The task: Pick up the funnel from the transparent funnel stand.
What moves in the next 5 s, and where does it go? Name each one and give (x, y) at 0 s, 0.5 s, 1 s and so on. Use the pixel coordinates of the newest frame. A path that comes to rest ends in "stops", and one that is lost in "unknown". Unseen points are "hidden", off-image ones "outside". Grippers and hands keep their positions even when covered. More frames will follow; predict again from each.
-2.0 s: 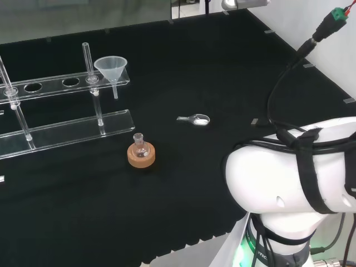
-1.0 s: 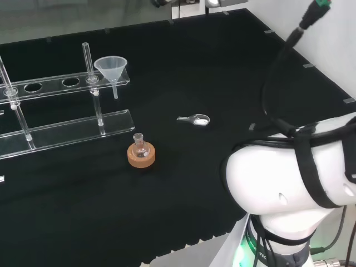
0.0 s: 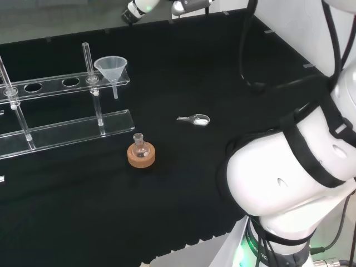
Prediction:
robot's hand: outside (127, 9) (115, 16) (106, 28) (101, 41) (102, 50) (99, 53) (96, 57) (98, 62) (102, 63) (101, 65)

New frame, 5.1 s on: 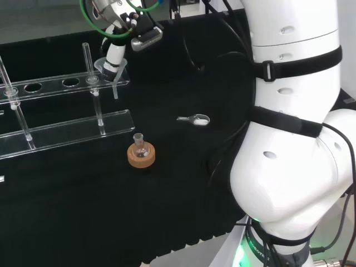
translucent plastic funnel: (112, 71) (112, 71) (112, 71) (112, 71) (112, 70) (112, 70) (112, 71) (112, 72) (112, 72) (111, 66) (110, 57)
robot's hand: (102, 66) (103, 66) (103, 67) (101, 66) (107, 68) (110, 69) (111, 71) (112, 72) (112, 72) (112, 69) (111, 58)

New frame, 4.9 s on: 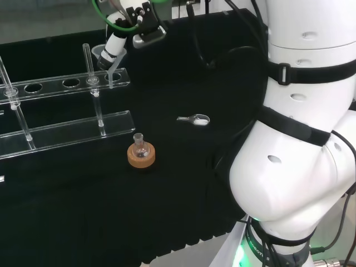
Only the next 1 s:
translucent plastic funnel: (110, 60) (110, 48) (107, 38)
robot's hand: (111, 60) (112, 49) (108, 39)

